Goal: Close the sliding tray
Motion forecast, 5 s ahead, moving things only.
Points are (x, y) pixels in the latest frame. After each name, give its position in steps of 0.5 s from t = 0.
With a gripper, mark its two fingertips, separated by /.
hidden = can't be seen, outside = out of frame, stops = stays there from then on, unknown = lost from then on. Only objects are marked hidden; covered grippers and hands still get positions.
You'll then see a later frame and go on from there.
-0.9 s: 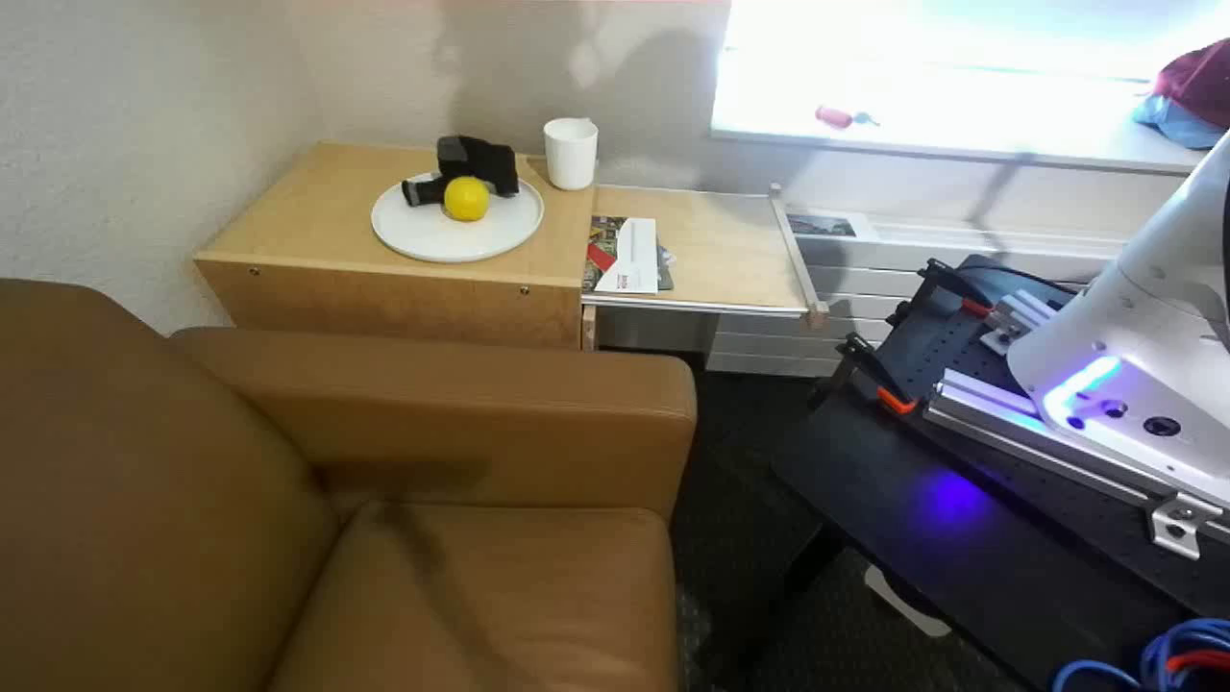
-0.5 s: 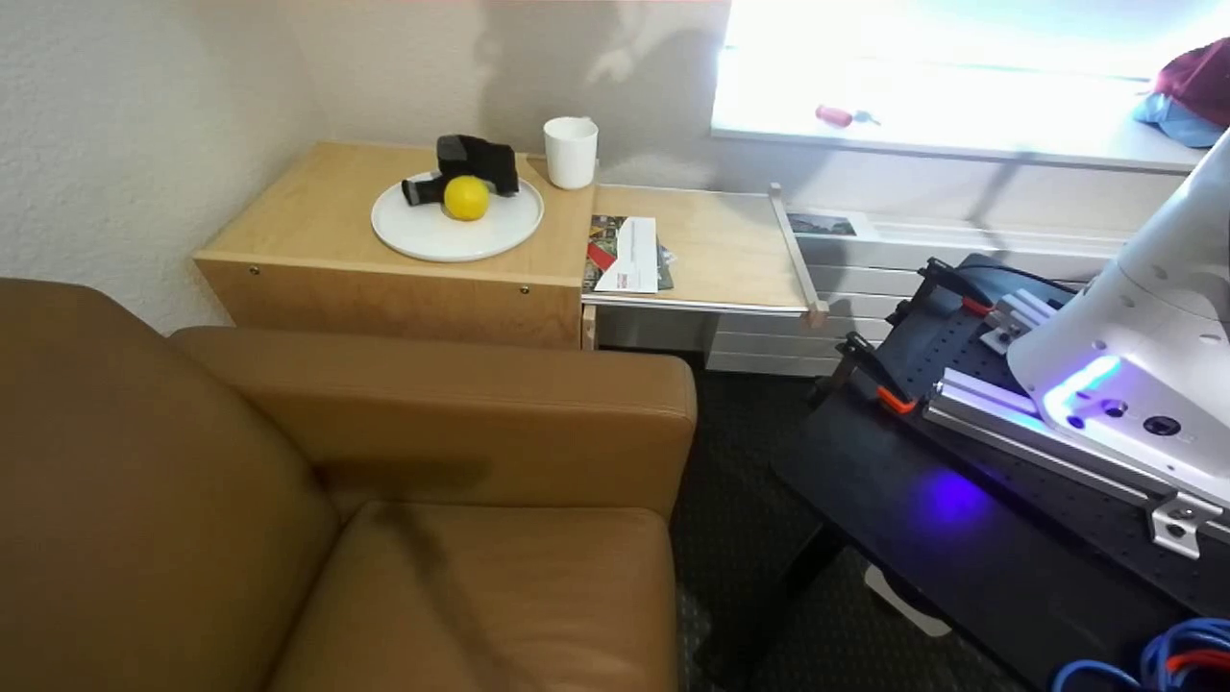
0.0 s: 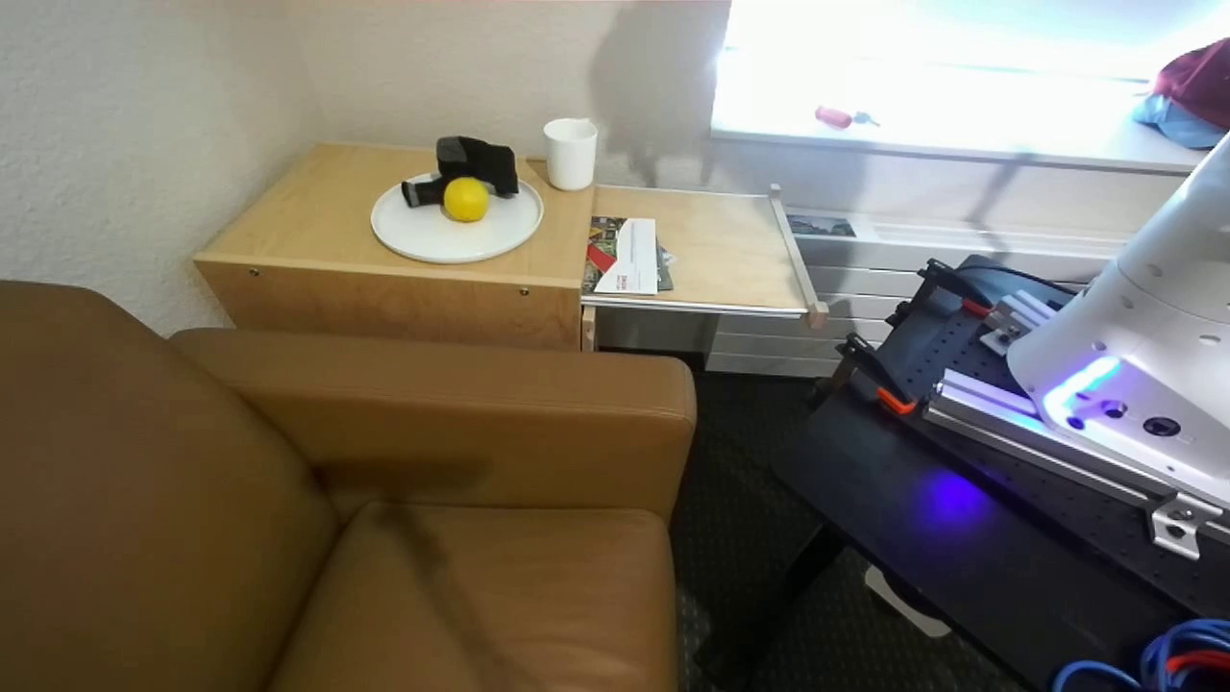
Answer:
wooden sliding tray: (694, 250) (694, 250) (694, 250) (694, 250) (694, 250) (694, 250) (694, 250) (694, 250) (642, 247) (586, 245) (538, 242)
black robot gripper: outside outside outside (895, 142)/(968, 131) (867, 174)/(930, 169) (842, 202)/(895, 201) (821, 218)/(865, 222) (799, 235)/(834, 243) (751, 247)/(791, 255) (702, 259)/(747, 267) (659, 269)/(709, 277)

